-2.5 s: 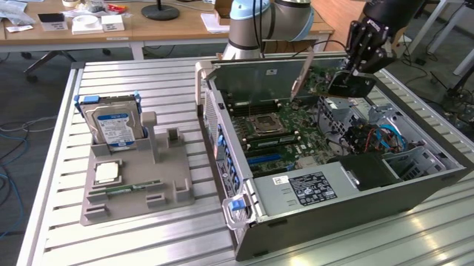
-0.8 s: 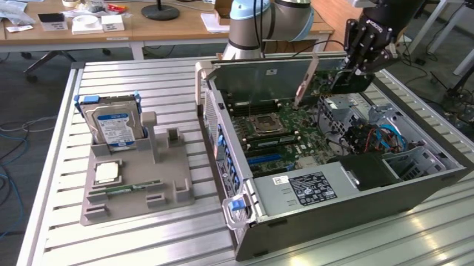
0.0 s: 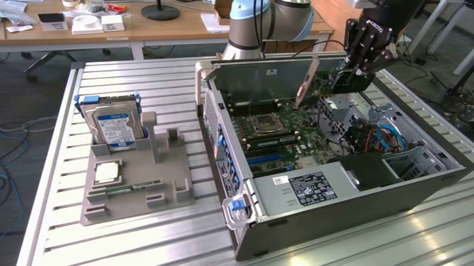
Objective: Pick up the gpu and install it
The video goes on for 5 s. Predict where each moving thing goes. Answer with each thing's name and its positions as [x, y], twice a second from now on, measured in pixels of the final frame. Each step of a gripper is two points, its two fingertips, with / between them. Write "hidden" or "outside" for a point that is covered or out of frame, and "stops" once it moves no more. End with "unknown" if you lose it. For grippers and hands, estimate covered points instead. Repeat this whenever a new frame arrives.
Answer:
graphics card: [335, 82] [335, 82] [335, 82] [335, 82] [335, 82] [332, 82] [329, 83] [325, 83] [323, 84] [321, 84] [317, 85]
black robot gripper: [350, 79]/[346, 75] [349, 79]/[346, 75] [349, 79]/[345, 75] [349, 79]/[345, 75] [349, 79]/[345, 75] [347, 80]/[343, 75] [344, 80]/[340, 76] [341, 81]/[337, 76] [339, 81]/[335, 76] [336, 81]/[333, 77] [333, 82]/[329, 78]

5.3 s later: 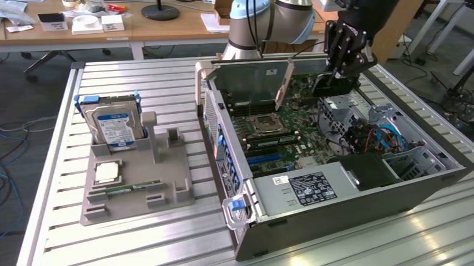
graphics card: [314, 85] [312, 85] [311, 86] [311, 86] [311, 86] [310, 86] [310, 86] [309, 86] [308, 86] stops
black robot gripper: [330, 83]/[327, 78] [328, 83]/[325, 78] [327, 83]/[324, 78] [327, 83]/[323, 78] [327, 83]/[323, 78] [327, 83]/[323, 78] [326, 83]/[322, 78] [325, 83]/[321, 78] [324, 83]/[320, 79] stops

